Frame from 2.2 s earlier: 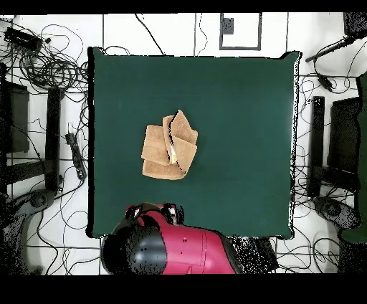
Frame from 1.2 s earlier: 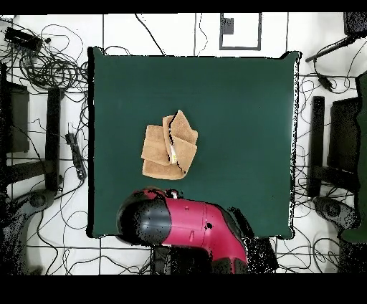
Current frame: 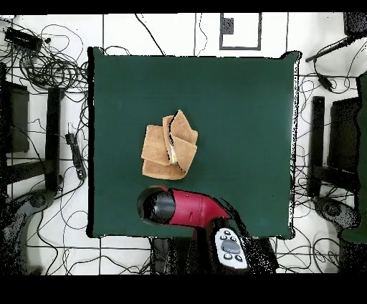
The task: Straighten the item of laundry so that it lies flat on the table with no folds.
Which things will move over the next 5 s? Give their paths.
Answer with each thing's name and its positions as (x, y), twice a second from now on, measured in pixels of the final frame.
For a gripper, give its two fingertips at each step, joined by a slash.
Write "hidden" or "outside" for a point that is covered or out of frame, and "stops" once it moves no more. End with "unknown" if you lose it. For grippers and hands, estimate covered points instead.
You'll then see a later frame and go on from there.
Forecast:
gripper: (158, 196)/(169, 196) (158, 200)/(169, 200) (158, 201)/(169, 201) (157, 203)/(168, 202) (157, 203)/(168, 202) (157, 203)/(168, 202) (157, 202)/(168, 202) (158, 189)/(169, 188) (159, 175)/(169, 174) (159, 170)/(170, 170) (160, 170)/(171, 170)

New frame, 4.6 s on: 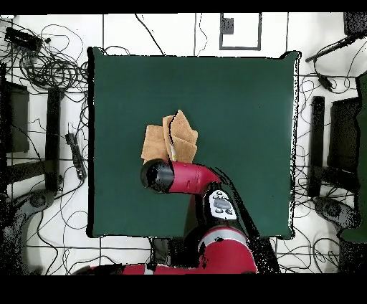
tan towel: (169, 147) (169, 147) (171, 147) (171, 147) (171, 147) (172, 148) (175, 149) (180, 153) (181, 153) (183, 153) (190, 154)
gripper: (159, 170)/(170, 170) (160, 170)/(171, 169) (167, 169)/(177, 169) (168, 168)/(179, 169) (168, 168)/(179, 169) (168, 168)/(179, 169) (173, 169)/(184, 169) (182, 169)/(192, 169) (182, 169)/(192, 169) (183, 168)/(194, 169) (192, 166)/(202, 166)

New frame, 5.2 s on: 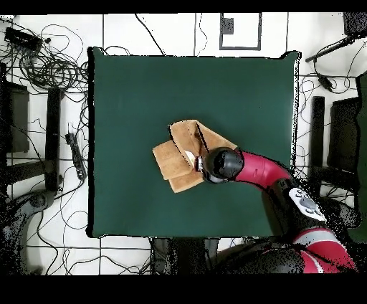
tan towel: (193, 154) (202, 153) (205, 153) (211, 153) stops
gripper: (198, 165)/(208, 165) (205, 163)/(215, 164) (207, 163)/(217, 163) (213, 160)/(223, 161) (214, 160)/(224, 161) (212, 160)/(222, 161) (196, 156)/(207, 155) (176, 154)/(188, 151) (178, 152)/(189, 151) (184, 153)/(195, 152) (184, 152)/(196, 151)

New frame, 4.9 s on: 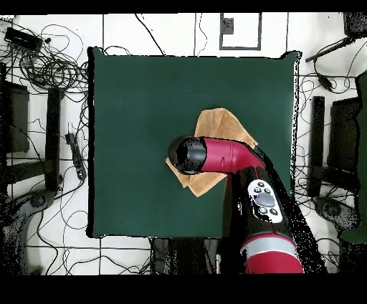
gripper: (184, 152)/(196, 151) (185, 153)/(196, 152) (184, 157)/(195, 156) (183, 163)/(193, 162) stops

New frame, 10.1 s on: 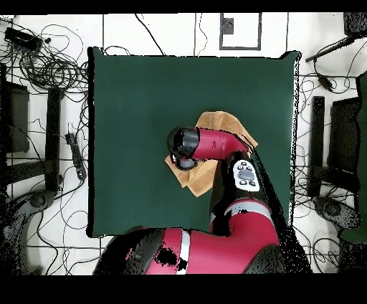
tan towel: (210, 151) (210, 151) (210, 151) (210, 151) (210, 151) (210, 151) (210, 150) (210, 148) (210, 148) (211, 144) (212, 142)
gripper: (181, 161)/(191, 160) (187, 160)/(187, 160) (187, 160)/(187, 160) (187, 160)/(187, 160) (187, 160)/(187, 160) (187, 160)/(187, 160) (187, 158)/(187, 158) (187, 154)/(187, 154) (187, 154)/(187, 154) (188, 150)/(188, 150) (189, 144)/(189, 144)

